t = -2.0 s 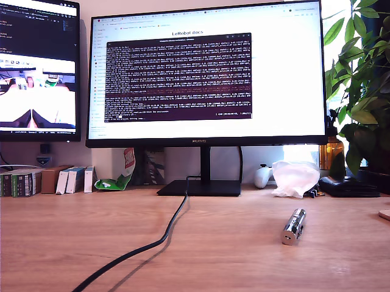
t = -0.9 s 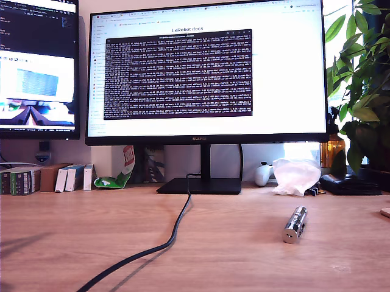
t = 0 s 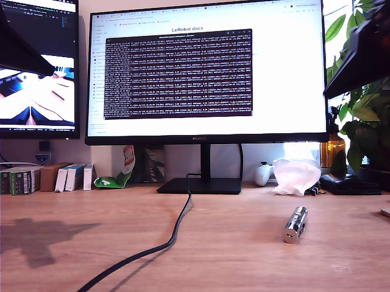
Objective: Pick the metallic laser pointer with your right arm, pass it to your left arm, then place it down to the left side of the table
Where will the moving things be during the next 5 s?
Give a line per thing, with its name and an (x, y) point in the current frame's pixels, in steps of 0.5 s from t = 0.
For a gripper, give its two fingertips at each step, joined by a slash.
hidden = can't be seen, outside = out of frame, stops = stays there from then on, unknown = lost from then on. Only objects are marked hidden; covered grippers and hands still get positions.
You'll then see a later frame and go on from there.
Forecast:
metallic laser pointer: (296, 225) (296, 225) (296, 225) (297, 225) (296, 224) (291, 222) (291, 221) (278, 193) (213, 78) hidden hidden
right gripper: (324, 93)/(327, 99) (308, 181)/(314, 184) (285, 201)/(305, 210) (284, 222)/(312, 233) (277, 231)/(308, 243) (267, 224)/(291, 234) (275, 224)/(291, 232) (270, 217)/(282, 228) outside outside outside

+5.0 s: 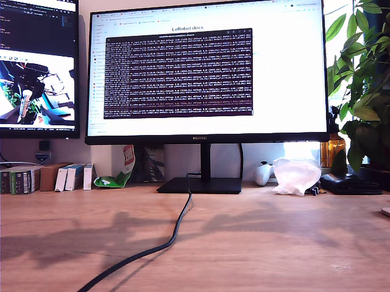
metallic laser pointer: hidden hidden hidden hidden hidden hidden hidden (49, 15) (15, 36) hidden hidden

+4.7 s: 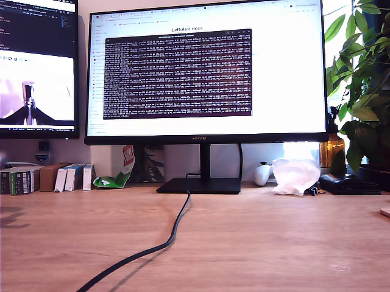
left gripper: outside outside (7, 193)/(0, 198) (5, 167)/(0, 171) (2, 134)/(0, 137) outside outside outside outside outside outside

